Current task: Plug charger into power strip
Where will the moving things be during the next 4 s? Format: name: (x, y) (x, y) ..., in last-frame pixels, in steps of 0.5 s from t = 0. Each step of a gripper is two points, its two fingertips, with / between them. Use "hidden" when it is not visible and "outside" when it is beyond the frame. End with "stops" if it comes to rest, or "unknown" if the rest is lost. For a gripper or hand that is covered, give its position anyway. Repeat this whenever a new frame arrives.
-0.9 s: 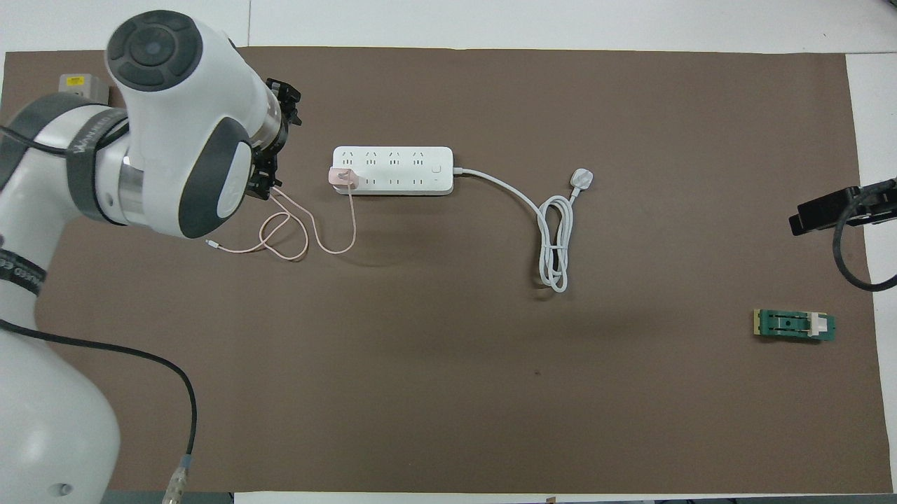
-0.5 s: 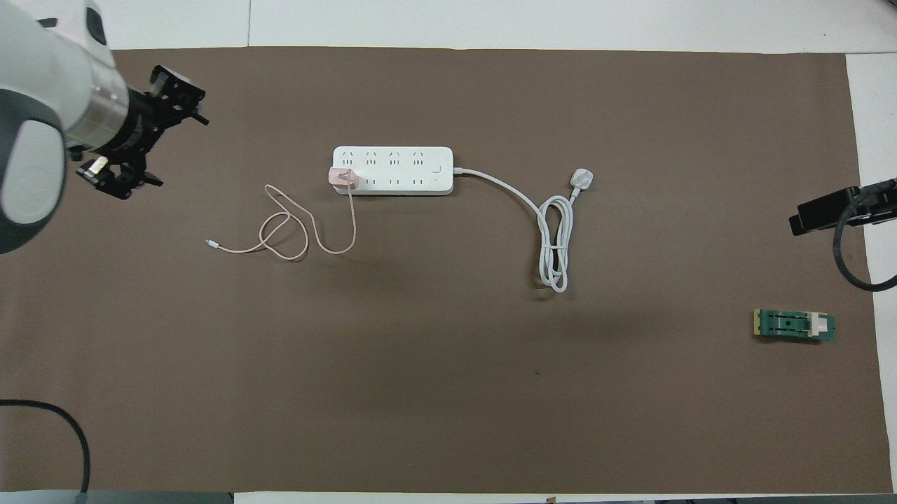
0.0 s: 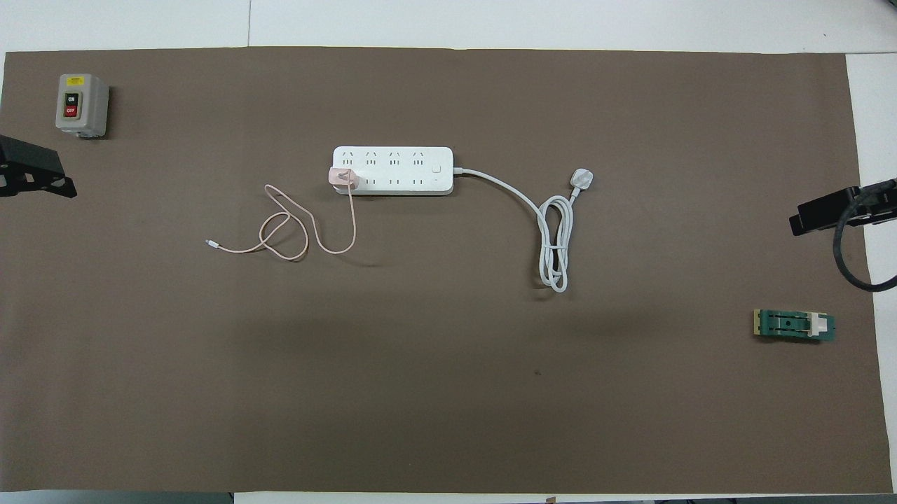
robot's left gripper: (69, 183)/outside (34, 242)/outside (49, 237)/outside (81, 239)/outside (88, 229)/(4, 240) (107, 248)/(25, 254) (125, 252)/(44, 253) (132, 256)/(53, 254) (134, 263)/(55, 261)

